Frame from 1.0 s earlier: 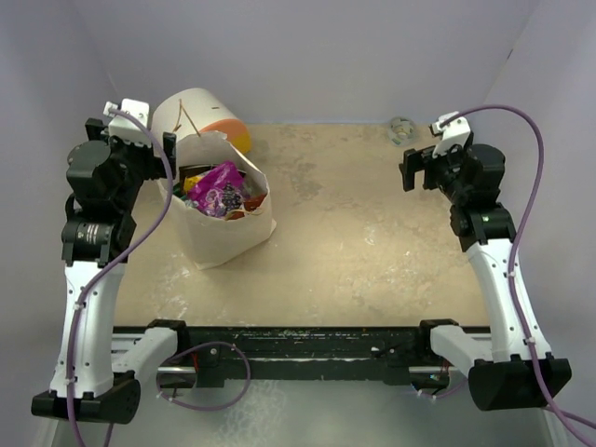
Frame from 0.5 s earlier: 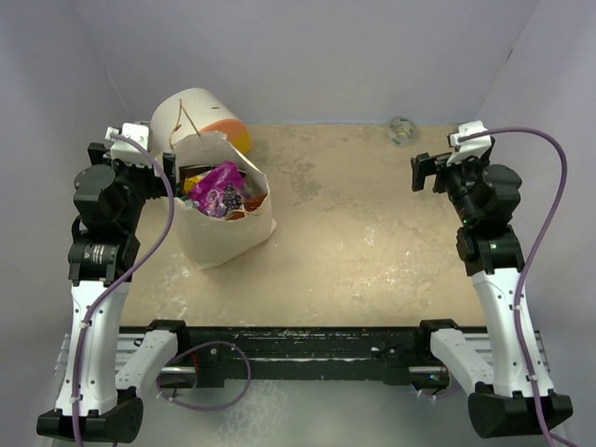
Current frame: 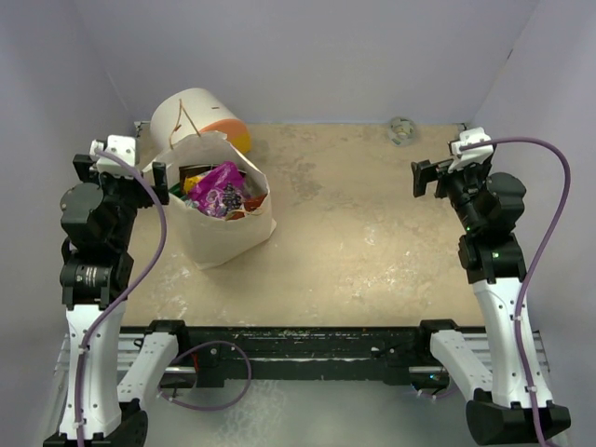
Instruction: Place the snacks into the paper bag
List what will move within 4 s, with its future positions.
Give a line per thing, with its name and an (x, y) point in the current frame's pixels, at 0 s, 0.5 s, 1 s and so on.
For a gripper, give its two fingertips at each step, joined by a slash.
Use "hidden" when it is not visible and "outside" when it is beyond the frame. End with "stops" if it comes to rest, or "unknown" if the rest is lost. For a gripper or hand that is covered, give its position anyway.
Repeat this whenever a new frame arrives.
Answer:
robot's right gripper: (414, 162)/(457, 149) (413, 164)/(455, 151) (409, 171)/(449, 155) (410, 172)/(450, 156) stops

